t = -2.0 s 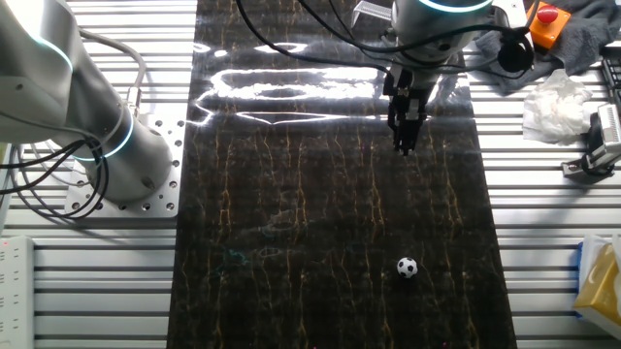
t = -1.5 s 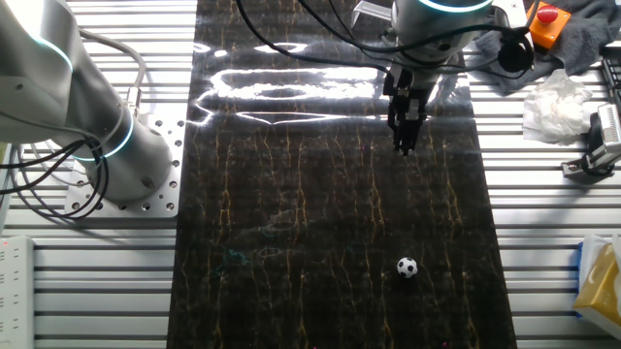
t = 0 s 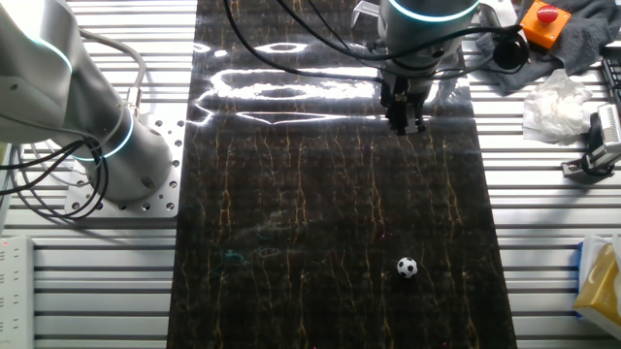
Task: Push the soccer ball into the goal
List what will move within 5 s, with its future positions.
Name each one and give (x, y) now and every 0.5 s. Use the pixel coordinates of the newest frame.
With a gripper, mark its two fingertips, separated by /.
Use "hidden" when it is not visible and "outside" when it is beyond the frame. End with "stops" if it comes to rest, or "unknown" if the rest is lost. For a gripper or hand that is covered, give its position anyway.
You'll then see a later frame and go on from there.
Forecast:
gripper: (393, 126)/(393, 127) (393, 124)/(393, 124) (393, 125)/(393, 125) (395, 132)/(395, 132) (401, 143)/(401, 143) (411, 157)/(411, 157) (418, 172)/(418, 172) (421, 185)/(421, 185) (428, 193)/(428, 193) stops

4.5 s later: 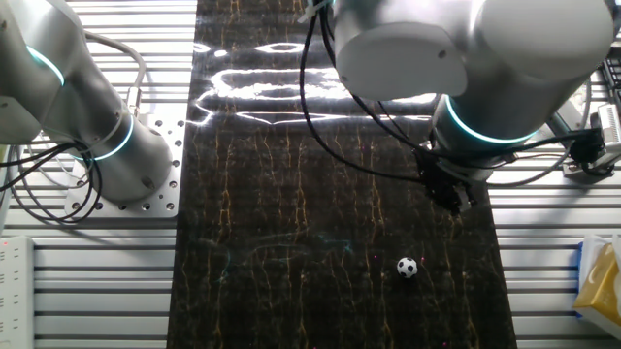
gripper: (429, 196)/(429, 196) (429, 196)/(429, 196) (429, 195)/(429, 195) (429, 196)/(429, 196) (429, 196)/(429, 196) (429, 196)/(429, 196) (430, 210)/(430, 210) (428, 238)/(428, 238) (431, 262)/(431, 262) (430, 267)/(434, 274) (423, 258)/(439, 286)

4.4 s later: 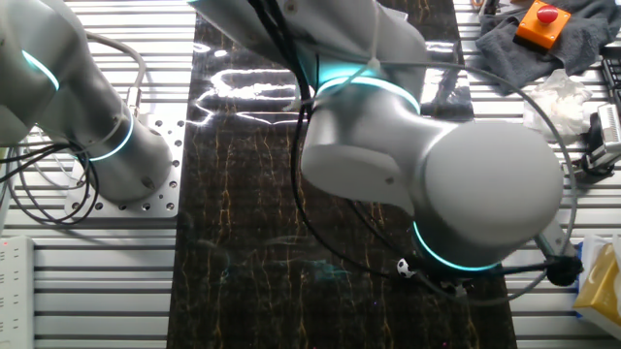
small black and white soccer ball: (408, 268) (408, 268) (408, 268) (408, 268) (408, 268) (408, 268) (408, 268) (404, 249) (399, 218) (394, 189) (388, 164)
gripper: (429, 266)/(433, 274) (424, 258)/(439, 286) (419, 253)/(441, 295) (416, 255)/(436, 297) (407, 253)/(424, 295) (400, 247)/(414, 289) (399, 243)/(412, 284) (404, 227)/(411, 269) (416, 191)/(417, 230) (417, 196)/(420, 225) (418, 200)/(422, 229)

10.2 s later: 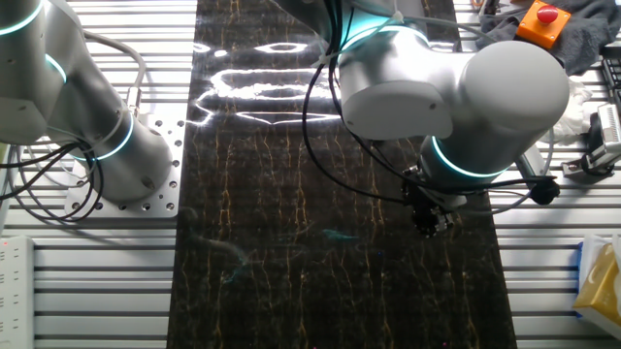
small black and white soccer ball: hidden hidden hidden (378, 128) (378, 128) (378, 128) (378, 128) hidden (377, 124) (373, 117) (370, 112)
gripper: (408, 208)/(416, 227) (408, 208)/(416, 227) (408, 208)/(416, 227) (400, 181)/(407, 199) (390, 143)/(393, 162) (380, 136)/(382, 154) (376, 127)/(377, 145) (378, 121)/(378, 139) (381, 114)/(381, 132) (383, 113)/(382, 131) (381, 116)/(380, 125)

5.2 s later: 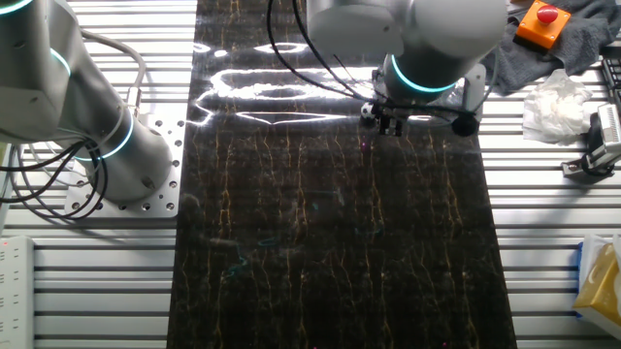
gripper: (382, 116)/(381, 125) (381, 116)/(380, 125) (380, 115)/(380, 124) (379, 116)/(381, 125) (380, 117)/(382, 125) (379, 116)/(382, 125) (381, 111)/(383, 120) (376, 107)/(378, 116) (372, 101)/(376, 118) (370, 98)/(373, 115) (367, 96)/(371, 113)

